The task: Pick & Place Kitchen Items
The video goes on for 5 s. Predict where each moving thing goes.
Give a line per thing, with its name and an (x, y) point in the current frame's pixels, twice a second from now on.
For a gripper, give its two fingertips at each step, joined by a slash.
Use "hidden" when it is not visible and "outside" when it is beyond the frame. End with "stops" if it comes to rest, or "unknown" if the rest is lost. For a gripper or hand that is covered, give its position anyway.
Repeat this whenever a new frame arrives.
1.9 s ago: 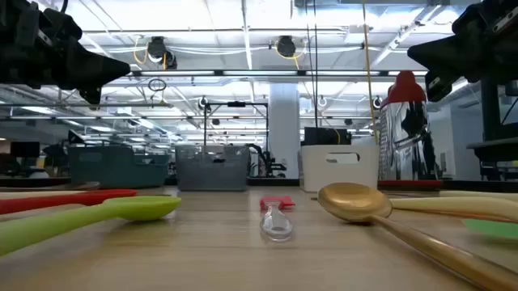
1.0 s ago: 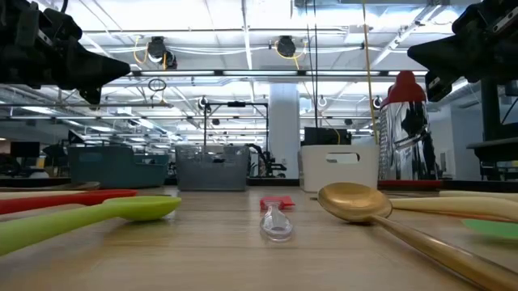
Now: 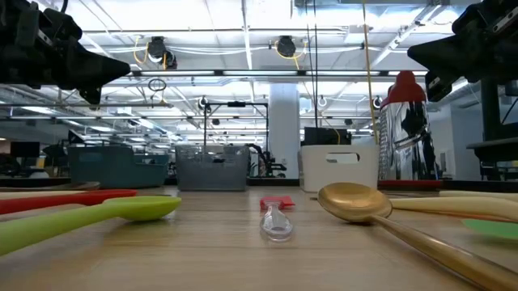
robot's left gripper: (130, 70)/(128, 68) (130, 70)/(128, 68) (130, 70)/(128, 68) (130, 70)/(128, 68) (130, 70)/(128, 68) (130, 70)/(128, 68) (130, 70)/(128, 68) (130, 70)/(128, 68) (130, 70)/(128, 68) (130, 68)/(129, 66) (135, 79)/(134, 75)

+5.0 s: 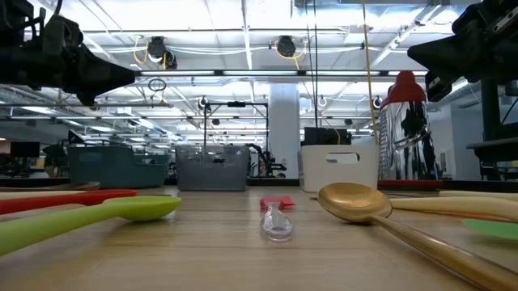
dark wooden spoon: (42, 188) (42, 188) (42, 188) (42, 188) (42, 188) (42, 188) (42, 188) (51, 176) (84, 132) (119, 95) (110, 131)
robot's left gripper: (135, 79)/(134, 75) (137, 57)/(134, 44) (159, 20)/(154, 5) (152, 64)/(150, 53) (62, 141)/(61, 131) outside outside outside (81, 142)/(82, 142) (135, 99)/(136, 99) (115, 142)/(116, 142)
robot's right gripper: (411, 64)/(411, 64) (411, 64)/(411, 64) (411, 64)/(411, 64) (411, 51)/(410, 52) (408, 55)/(407, 56) (403, 69)/(398, 80) stops

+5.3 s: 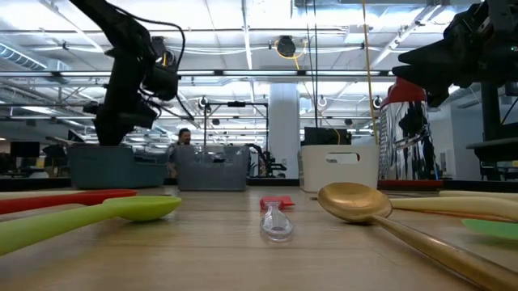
red silicone spoon: (58, 200) (58, 200) (58, 200) (58, 200) (58, 200) (58, 200) (62, 196) (65, 193) (68, 189) (75, 113) (78, 82)
robot's left gripper: (102, 155)/(104, 156) (101, 159)/(104, 161) (107, 142)/(110, 144) (125, 97)/(129, 95) (113, 86)/(115, 81) (38, 151)/(39, 146) (32, 196)/(35, 193) (40, 210)/(42, 210) (59, 187)/(59, 187) (91, 100)/(91, 100) (98, 86)/(98, 85)
robot's right gripper: (402, 72)/(398, 82) (402, 71)/(398, 82) (403, 30)/(398, 42) (397, 16)/(390, 32) (396, 15)/(387, 34) (393, 27)/(384, 44) (380, 26)/(376, 40) (377, 33)/(373, 45) (377, 36)/(373, 48) stops

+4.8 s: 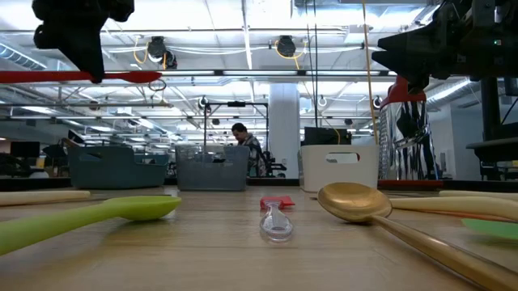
red silicone spoon: (78, 76) (78, 90) (84, 102) (96, 123) (108, 147) (116, 161) stops
robot's left gripper: (101, 81)/(101, 80) (96, 97)/(97, 97) (101, 108)/(101, 108) (116, 143)/(117, 143) (117, 163)/(118, 163) (126, 164)/(128, 165) (127, 162)/(131, 164) (144, 127)/(149, 127) (151, 103)/(156, 99) (131, 81)/(137, 73) outside
robot's right gripper: (377, 39)/(372, 51) (377, 39)/(372, 51) (376, 37)/(372, 49) (367, 59)/(368, 67) (365, 63)/(366, 71) (364, 63)/(366, 71) (365, 55)/(364, 67) (355, 15)/(348, 33) outside/(300, 9) outside outside

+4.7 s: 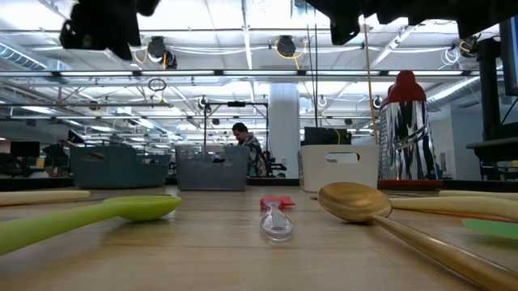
lime green spoon: (84, 217) (84, 217) (84, 217) (84, 217) (86, 215) (88, 214) (91, 213) (97, 187) (94, 96) (122, 88) (123, 101)
robot's left gripper: (129, 56)/(135, 43) outside (160, 21)/outside (75, 143)/(96, 131) (93, 172)/(115, 165) (59, 238)/(77, 239) (82, 239)/(87, 242) (96, 191)/(97, 191) (119, 91)/(120, 91) (137, 92)/(138, 93) (138, 100)/(140, 101)
robot's right gripper: outside outside/(310, 6) outside/(325, 18) outside/(334, 13) outside/(335, 15) outside/(335, 16) outside/(335, 17) outside/(335, 18) outside/(336, 22) stops

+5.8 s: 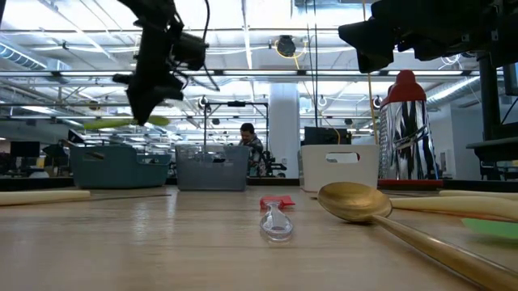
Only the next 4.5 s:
lime green spoon: (125, 122) (126, 135) (127, 146) (129, 153) (131, 159) stops
robot's left gripper: (134, 125)/(135, 126) (135, 144)/(136, 144) (139, 147)/(141, 147) (136, 157)/(138, 157) (138, 157)/(142, 158) (137, 157)/(142, 158) (145, 154)/(150, 155) (159, 114)/(164, 113) (165, 101)/(169, 98) (159, 89)/(162, 86)
robot's right gripper: (361, 3)/(336, 25) (361, 3)/(336, 25) (361, 2)/(336, 25) (361, 2)/(336, 25) (361, 2)/(336, 25) (361, 2)/(337, 25) (361, 2)/(337, 25) (373, 41)/(346, 58) (367, 22)/(340, 39) outside/(323, 30)

